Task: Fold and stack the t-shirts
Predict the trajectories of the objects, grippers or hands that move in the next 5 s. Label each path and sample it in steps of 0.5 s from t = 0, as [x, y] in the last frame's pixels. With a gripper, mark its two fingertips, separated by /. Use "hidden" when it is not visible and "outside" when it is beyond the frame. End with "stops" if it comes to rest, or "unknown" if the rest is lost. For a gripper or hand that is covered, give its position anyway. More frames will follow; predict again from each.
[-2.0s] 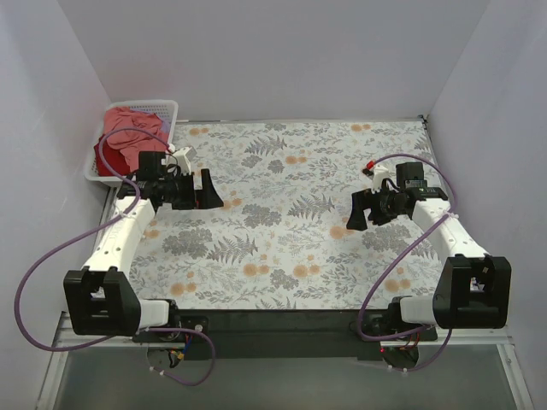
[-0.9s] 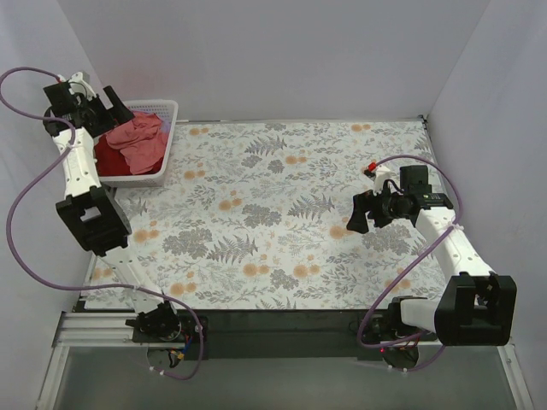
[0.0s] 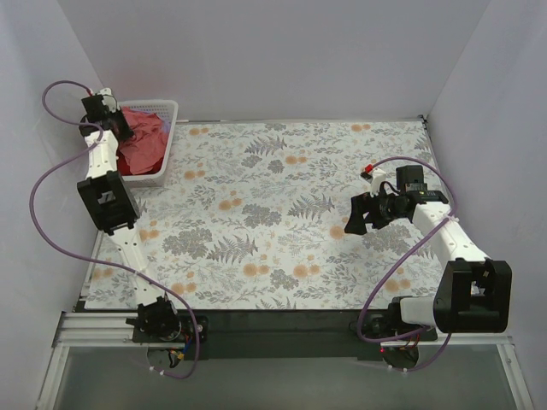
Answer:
salmon pink t-shirt: [139, 138] [135, 112] [207, 100] [280, 176] [287, 200] [286, 201] [286, 201] [283, 202] [283, 199] [284, 196] [288, 197]
robot's left gripper: [130, 133]/[133, 133] [120, 86]/[122, 85] [168, 15]/[171, 15] [223, 134]/[233, 135] [234, 194]/[248, 200] [225, 228]/[242, 233] [229, 244]/[246, 249] [237, 238]/[243, 239] [219, 198]/[221, 198] [217, 187]/[218, 188] [224, 190]/[225, 191]
robot's right gripper: [345, 229]/[364, 221] [345, 228]/[364, 220] [357, 202]/[381, 193] [368, 173]/[396, 162] [343, 206]/[362, 196] [316, 211]/[330, 199] [315, 204]/[326, 193] [313, 196]/[325, 183] [326, 178]/[326, 178] [360, 143]/[360, 143] [366, 156]/[366, 156]

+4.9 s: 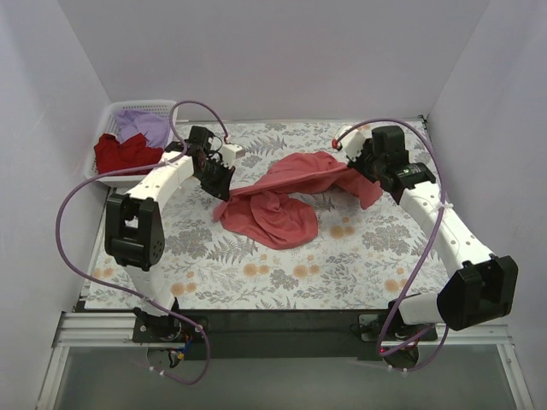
salmon pink t-shirt: [289, 197] [287, 197] [287, 197] [287, 197] [287, 197] [288, 197] [277, 174] [294, 133] [310, 121] [303, 131] [302, 121]
robot's left gripper: [227, 199]/[228, 199] [210, 173]/[219, 176] [206, 184]/[214, 188] [207, 191]/[214, 195] [209, 192]/[217, 199] [219, 196]/[220, 197] [201, 146]/[203, 147] [193, 71]/[194, 72] [143, 44]/[146, 45] [163, 41]/[165, 42] [157, 43]/[159, 44]
robot's right gripper: [366, 162]/[366, 162] [357, 170]/[357, 170] [352, 171]/[352, 171] [352, 171]/[352, 171] [352, 171]/[352, 171] [353, 172]/[353, 172] [369, 143]/[369, 143] [419, 61]/[419, 61] [517, 22]/[517, 22] [475, 14]/[475, 14] [484, 22]/[484, 22]

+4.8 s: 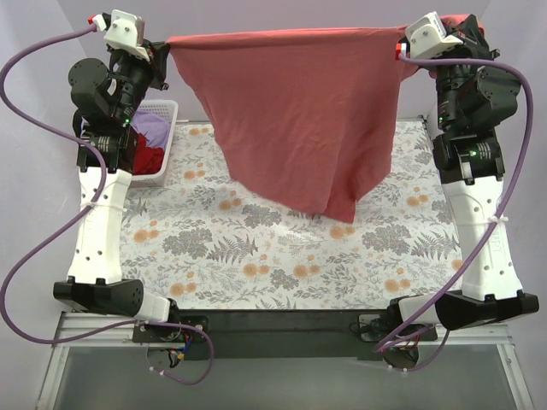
salmon pink t-shirt: [299, 114] [307, 134] [310, 163] [297, 217] [293, 228] stops
robot's left gripper: [163, 42]/[165, 43] [133, 49]/[136, 50] [125, 53]/[128, 54] [196, 144]/[197, 144] [211, 149]/[212, 149] [199, 146]/[209, 148] [200, 194]/[209, 198] [197, 226]/[204, 229] [199, 180]/[210, 184] [207, 165]/[219, 167] [204, 148]/[217, 150]
robot's right gripper: [473, 14]/[473, 14] [541, 24]/[541, 24] [532, 27]/[532, 27] [391, 133]/[391, 133] [369, 139]/[369, 139] [373, 129]/[384, 116] [378, 188]/[382, 184] [375, 215]/[377, 213] [386, 152]/[391, 149] [372, 164]/[382, 161] [374, 161]/[378, 160]

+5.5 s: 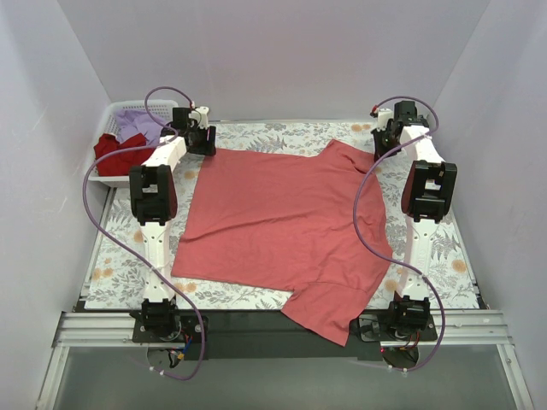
robot's left gripper: [202, 150]/[216, 152] [207, 147]/[211, 147] [208, 145]/[214, 145] [217, 143]/[226, 144] [215, 143]/[217, 143] [206, 139]/[215, 140] stops
robot's right gripper: [376, 159]/[376, 159] [378, 120]/[378, 120] [360, 119]/[360, 119] [364, 134]/[364, 134] [366, 134]/[366, 134] [364, 133]/[364, 133] [370, 129]/[379, 125] [365, 142]/[371, 140] [365, 153]/[371, 150] [368, 157]/[374, 155] [365, 157]/[371, 156]

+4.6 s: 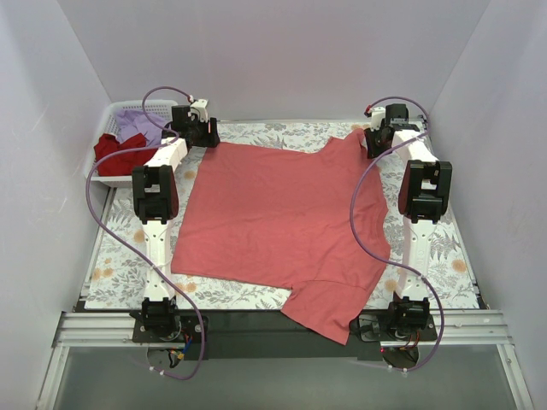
salmon pink t-shirt: [291, 225] [291, 225] [291, 225] [291, 225] [291, 225] [291, 225] [291, 225] [291, 221] [292, 215] [291, 214] [290, 221]
robot's left gripper: [206, 139]/[219, 141] [206, 139]/[219, 141] [206, 139]/[219, 140] [205, 139]/[220, 141] [205, 136]/[219, 138] [208, 140]/[221, 141] [215, 141]/[218, 141] [211, 135]/[212, 135] [207, 138]/[208, 138] [199, 129]/[200, 129] [196, 140]/[197, 141]
robot's right gripper: [368, 157]/[374, 155] [365, 157]/[371, 156] [366, 155]/[372, 154] [366, 157]/[372, 156] [368, 156]/[368, 156] [368, 156]/[368, 156] [369, 155]/[369, 155] [370, 146]/[370, 146] [370, 141]/[370, 141] [370, 146]/[370, 146] [373, 146]/[373, 146]

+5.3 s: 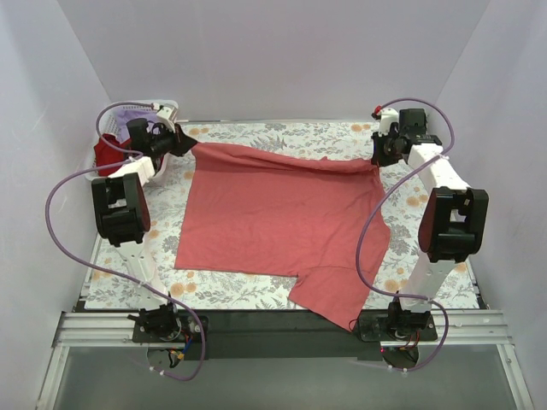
robot's left gripper: [195, 141]/[196, 141] [196, 161]/[197, 161] [196, 174]/[197, 174] [195, 164]/[196, 164] [196, 175]/[197, 175] [196, 182]/[197, 183] [203, 159]/[211, 164] [292, 152]/[301, 158] [308, 166]/[318, 170] [322, 167]/[330, 171] [328, 167]/[331, 169]
robot's right gripper: [373, 161]/[373, 161] [371, 178]/[371, 178] [370, 189]/[370, 189] [373, 175]/[373, 175] [373, 190]/[373, 190] [372, 198]/[372, 198] [366, 198]/[373, 196] [374, 172]/[380, 172] [371, 174]/[378, 174] [370, 174]/[377, 174] [371, 169]/[379, 170]

